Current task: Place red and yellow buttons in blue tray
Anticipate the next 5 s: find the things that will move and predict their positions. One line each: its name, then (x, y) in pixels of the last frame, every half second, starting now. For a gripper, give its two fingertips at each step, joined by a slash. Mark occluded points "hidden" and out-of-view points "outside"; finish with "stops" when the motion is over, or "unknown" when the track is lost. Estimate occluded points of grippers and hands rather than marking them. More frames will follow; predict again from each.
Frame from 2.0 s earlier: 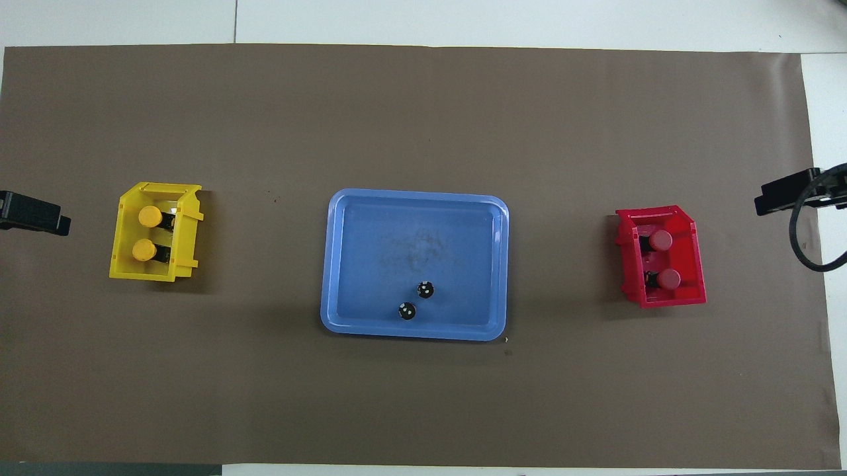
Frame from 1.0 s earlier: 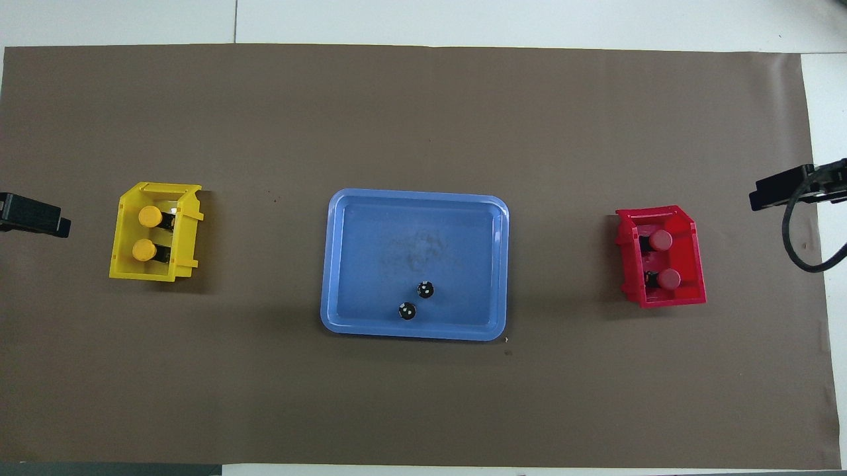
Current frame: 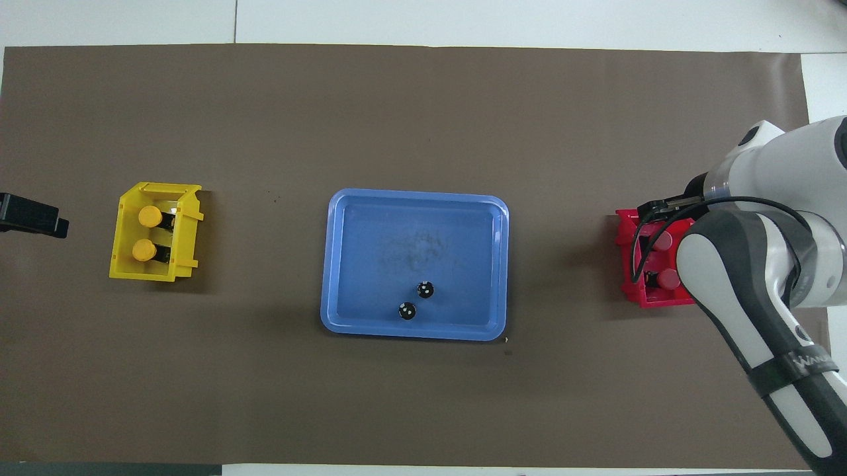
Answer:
red button: (656, 241) (656, 241) (656, 241) (656, 241) (656, 241) (657, 240) (662, 236) (646, 218) (468, 208) hidden hidden
yellow button: (155, 217) (155, 217) (155, 217) (155, 217) (155, 217) (155, 217) (155, 217) (155, 217) (155, 217) (155, 217) (130, 208)
robot's left gripper: (57, 228)/outside (62, 238)/outside (64, 241)/outside (72, 256)/(2, 256) (73, 255)/(3, 256) (74, 254)/(4, 255) (70, 228)/(6, 232) (121, 214)/(76, 217) (164, 208)/(125, 209) (163, 211)/(141, 212) (152, 209)/(129, 210)
robot's right gripper: (682, 210)/(644, 216) (672, 222)/(638, 227) (677, 226)/(644, 229) (675, 233)/(642, 236) (675, 237)/(644, 240) (674, 238)/(649, 240) (673, 234)/(651, 237) (698, 200)/(673, 203) (500, 192)/(474, 189) (435, 221)/(413, 217) (437, 231)/(414, 227)

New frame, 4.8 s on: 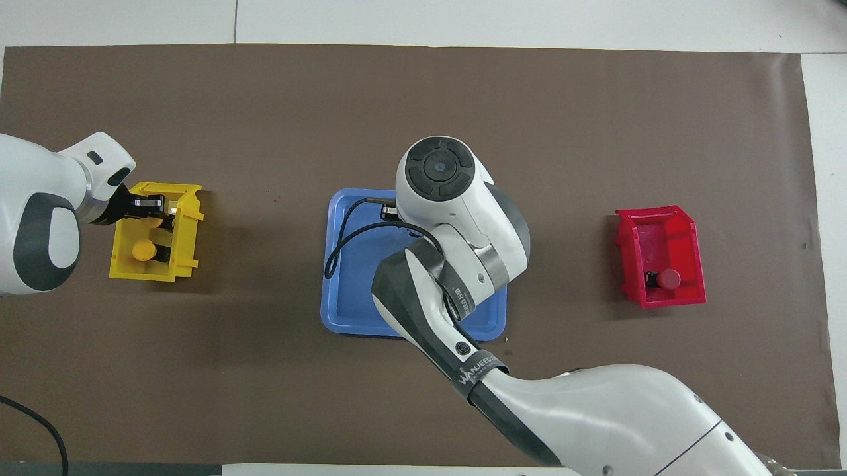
red button: (663, 279) (663, 279) hidden (663, 279) (663, 279) (663, 279) (664, 277) (670, 262) (565, 230) (484, 225) (476, 234)
yellow button: (155, 217) (111, 199) (246, 209) (360, 227) (371, 230) (380, 233) stops
robot's left gripper: (162, 211)/(141, 212) (112, 188)/(84, 189) (259, 197)/(232, 200) (369, 216)/(345, 222) (383, 221)/(362, 226) (387, 221)/(364, 227) (376, 217)/(325, 231) (227, 191)/(164, 200) (72, 218)/(1, 219) (129, 220)/(75, 225) (160, 243)/(117, 247)
robot's right gripper: (434, 228)/(413, 224) (450, 218)/(412, 211) (648, 197)/(602, 197) (690, 259)/(651, 266) (693, 263)/(658, 272) (685, 268)/(654, 276) (676, 273)/(651, 279) (685, 258)/(663, 263) (586, 207)/(560, 207) (494, 219)/(471, 217) (491, 233)/(469, 232)

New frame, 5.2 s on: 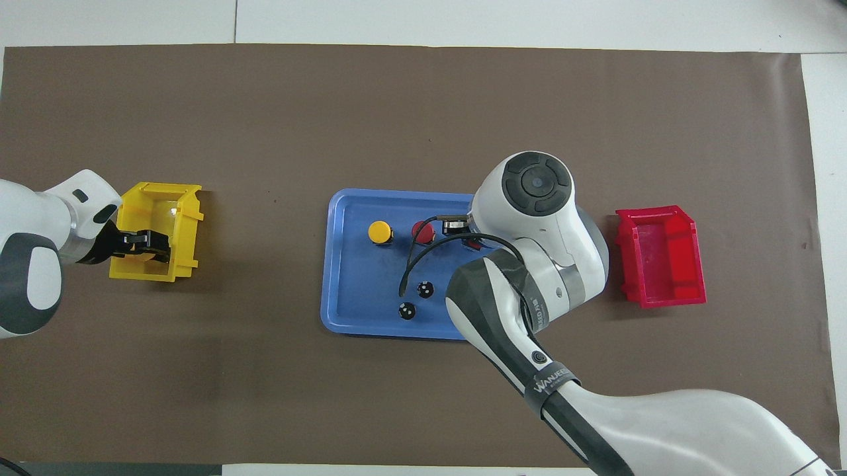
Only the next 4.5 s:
yellow button: (150, 251) (151, 246) (156, 218) (274, 232) (341, 239) (345, 237) stops
robot's left gripper: (163, 248)/(122, 251) (156, 246)/(134, 248) (142, 213)/(115, 216) (307, 236)/(284, 239) (349, 237)/(328, 241) (352, 235)/(331, 238) (363, 233)/(327, 240) (353, 229)/(305, 238) (209, 214)/(146, 210) (74, 237)/(4, 231)
robot's right gripper: (486, 237)/(465, 236) (525, 203)/(477, 200) (667, 177)/(598, 168) (834, 204)/(755, 200) (841, 213)/(763, 214) stops

